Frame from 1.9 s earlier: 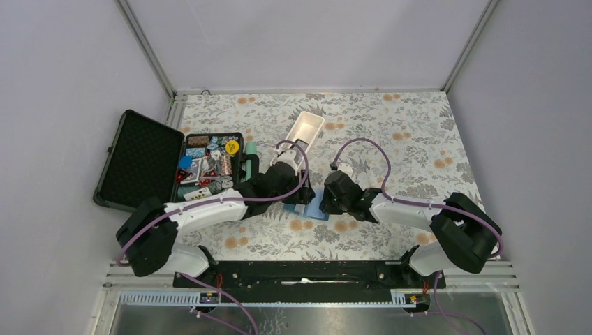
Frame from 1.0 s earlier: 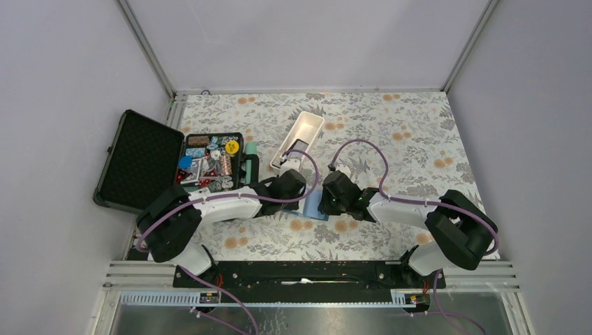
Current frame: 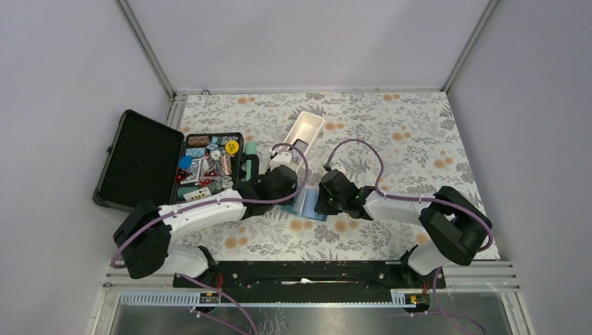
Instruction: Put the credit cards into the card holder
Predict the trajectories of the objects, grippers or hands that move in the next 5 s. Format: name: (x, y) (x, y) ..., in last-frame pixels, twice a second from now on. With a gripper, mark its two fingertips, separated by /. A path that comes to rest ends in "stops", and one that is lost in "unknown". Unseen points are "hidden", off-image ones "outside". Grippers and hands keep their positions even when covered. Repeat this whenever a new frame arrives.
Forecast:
dark credit card: (297, 150) (297, 150) (297, 150) (297, 150) (297, 150) (297, 150) (297, 150) (297, 151) (295, 153) (291, 159) (289, 160)
robot's left gripper: (283, 192)/(292, 193) (308, 191)/(315, 191) (304, 198)/(311, 199) (296, 202)/(302, 202) (294, 204)/(301, 204) (297, 204)/(303, 204) (292, 209)/(299, 209) (291, 184)/(300, 183) (248, 153)/(264, 150) (234, 153)/(251, 151) (230, 154)/(247, 152)
robot's right gripper: (316, 209)/(317, 209) (316, 209)/(317, 209) (316, 209)/(317, 209) (316, 209)/(318, 209) (319, 208)/(320, 208) (314, 201)/(319, 201) (313, 188)/(325, 186) (320, 183)/(336, 180) (292, 168)/(309, 163) (278, 160)/(293, 151) (279, 167)/(291, 157)

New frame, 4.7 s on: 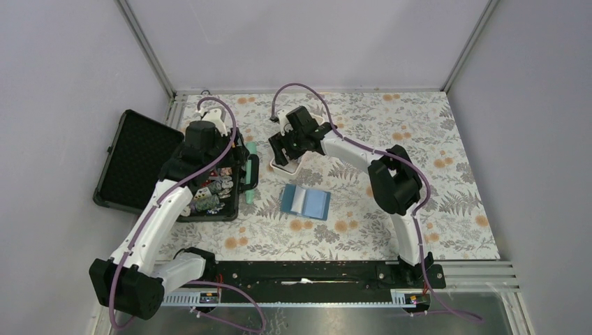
robot's right gripper: (277, 163)/(290, 153) (279, 167)/(290, 157) (281, 167)/(288, 161) stops

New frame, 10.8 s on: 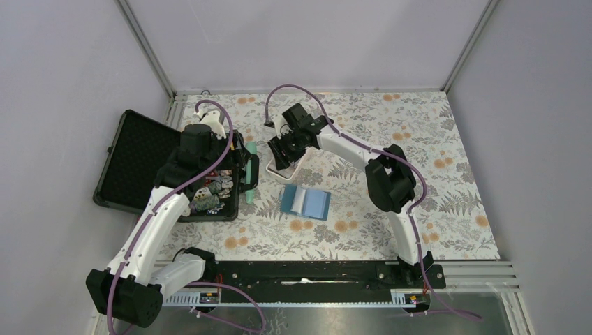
robot's left gripper: (232, 155)/(249, 154) (232, 155)/(249, 154) (232, 155)/(249, 154) (232, 155)/(249, 154) (232, 156)/(249, 155) (232, 156)/(249, 155) (232, 156)/(249, 155) (233, 156)/(250, 155) (241, 165)/(258, 159) (249, 167)/(265, 159) (257, 157)/(272, 150)
robot's right gripper: (278, 169)/(286, 162) (276, 172)/(287, 163) (272, 176)/(284, 165) (271, 179)/(281, 170) (272, 179)/(281, 170) (272, 176)/(279, 168) (274, 173)/(276, 171) (272, 175)/(275, 173) (268, 175)/(278, 166) (278, 170)/(290, 160) (277, 175)/(288, 165)

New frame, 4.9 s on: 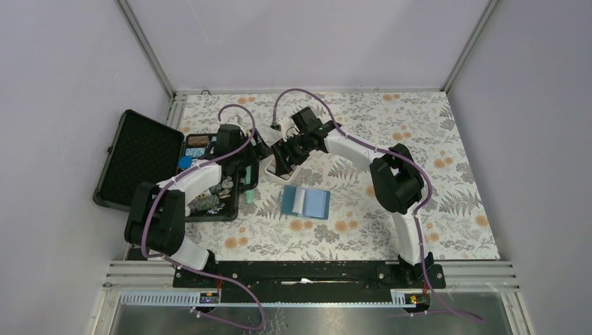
robot's left gripper: (256, 159)/(272, 151) (265, 157)/(276, 152) (272, 158)/(277, 157) (274, 158)/(277, 157) (274, 158)/(277, 157) (274, 158)/(277, 157) (274, 158)/(277, 157) (274, 158)/(277, 157) (269, 156)/(274, 155) (263, 162)/(268, 160) (264, 172)/(269, 168)
robot's right gripper: (277, 174)/(288, 165) (276, 174)/(287, 164) (275, 177)/(283, 169) (275, 177)/(281, 171) stops

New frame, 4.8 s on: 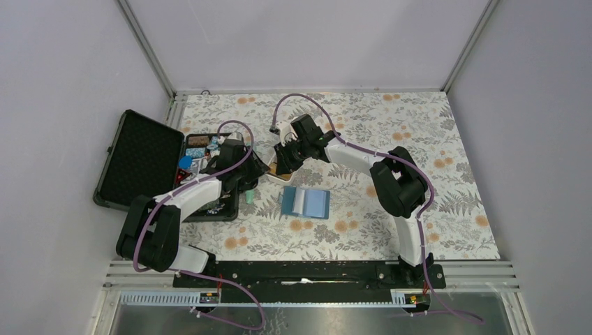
robot's right gripper: (277, 174)/(279, 172) (277, 174)/(279, 172) (277, 174)/(279, 173) (277, 174)/(279, 173) (277, 174)/(279, 173) (277, 174)/(279, 173) (277, 174)/(279, 173) (277, 175)/(278, 173) (276, 177)/(277, 176) (276, 179)/(279, 176) (280, 170)/(288, 163)

